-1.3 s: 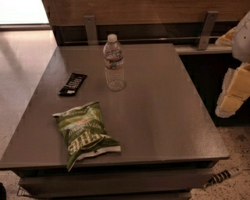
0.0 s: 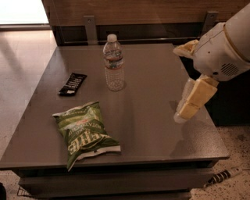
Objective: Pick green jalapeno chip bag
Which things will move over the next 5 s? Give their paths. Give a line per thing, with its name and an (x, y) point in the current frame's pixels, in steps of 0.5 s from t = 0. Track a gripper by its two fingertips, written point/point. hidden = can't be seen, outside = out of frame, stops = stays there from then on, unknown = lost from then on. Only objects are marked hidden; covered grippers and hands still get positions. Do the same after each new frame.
green jalapeno chip bag: (84, 133) (84, 133) (84, 133) (84, 133) (84, 133) (84, 133) (82, 134) (79, 135) (77, 135) (77, 133) (77, 123)
robot gripper: (179, 120)/(174, 51) (151, 129)/(148, 62) (128, 143)/(129, 75) (125, 143)/(126, 77) (115, 143)/(116, 82) (98, 155)/(100, 93) (85, 157)/(87, 105) (78, 152)/(77, 116) (77, 148)/(76, 120) (76, 145)/(76, 119) (78, 134)/(76, 109)

